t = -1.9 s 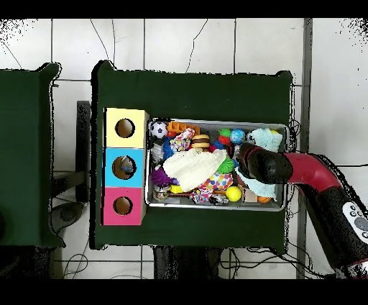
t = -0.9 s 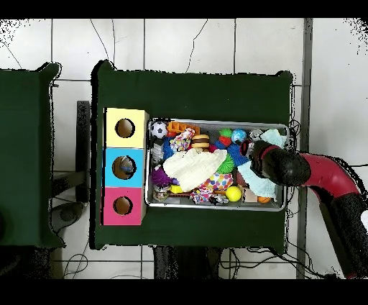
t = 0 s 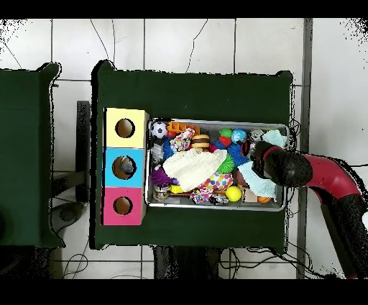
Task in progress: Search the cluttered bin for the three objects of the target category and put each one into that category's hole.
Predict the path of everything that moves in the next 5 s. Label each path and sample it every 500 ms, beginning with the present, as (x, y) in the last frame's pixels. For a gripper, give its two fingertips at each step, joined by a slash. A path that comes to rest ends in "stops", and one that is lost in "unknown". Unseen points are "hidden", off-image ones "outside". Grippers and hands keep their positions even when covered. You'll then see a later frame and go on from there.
gripper: (244, 142)/(253, 143) (248, 144)/(258, 146) (252, 146)/(262, 147) (254, 144)/(264, 144) (257, 142)/(267, 142) (262, 138)/(272, 139) (272, 134)/(282, 135) (273, 134)/(284, 134) (278, 138)/(289, 138) (275, 144)/(287, 144) (266, 151)/(277, 150)

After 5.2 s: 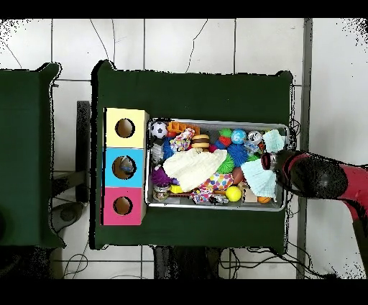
gripper: (262, 153)/(273, 152) (255, 154)/(266, 152) (250, 152)/(261, 151) (243, 155)/(254, 154) (237, 158)/(247, 157) (236, 157)/(246, 156) (244, 156)/(254, 155) (260, 154)/(271, 154) (259, 154)/(270, 154) (253, 155)/(263, 155) (243, 155)/(253, 155)

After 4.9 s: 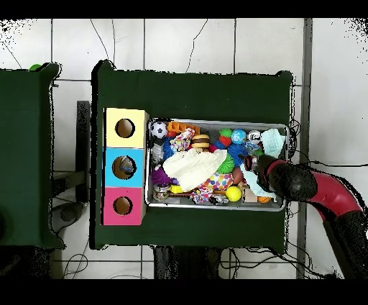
gripper: (245, 155)/(255, 155) (242, 155)/(251, 155) (241, 155)/(250, 155) (245, 153)/(255, 153) (258, 150)/(268, 150) (257, 148)/(267, 148) (247, 146)/(257, 147) (243, 146)/(253, 146) (241, 144)/(251, 144) (242, 141)/(251, 142) (242, 137)/(252, 137)

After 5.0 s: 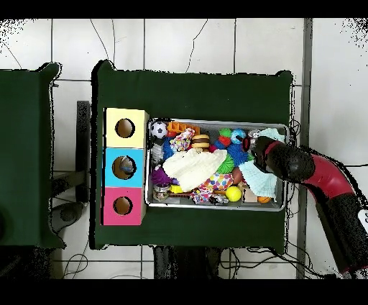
gripper: (242, 137)/(252, 137) (245, 135)/(254, 135) (246, 131)/(255, 132) (238, 134)/(247, 134) (236, 140)/(246, 139) (240, 141)/(250, 141) (243, 141)/(253, 140) (239, 136)/(248, 132) (238, 134)/(247, 129) (240, 135)/(249, 130) (247, 143)/(256, 138)

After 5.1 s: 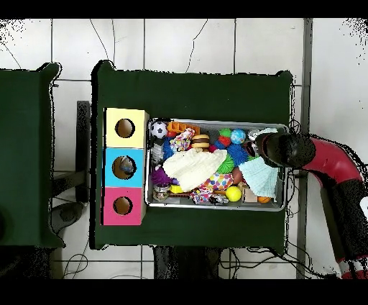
gripper: (248, 144)/(258, 140) (251, 141)/(260, 138) (250, 137)/(260, 134) (249, 133)/(259, 131) (251, 134)/(261, 132) (253, 136)/(263, 134) (253, 137)/(263, 135) (252, 139)/(263, 137) (246, 145)/(256, 143) (242, 148)/(252, 146) (243, 148)/(252, 146)

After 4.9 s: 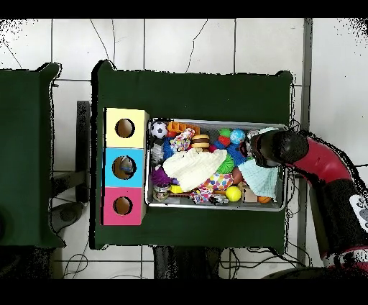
gripper: (242, 148)/(252, 146) (243, 148)/(253, 145) (243, 148)/(254, 146) (243, 148)/(253, 146) (243, 153)/(253, 151) (244, 158)/(255, 156) (246, 159)/(256, 156) (247, 158)/(257, 156) (250, 152)/(261, 149) (248, 137)/(260, 134) (241, 127)/(252, 123)

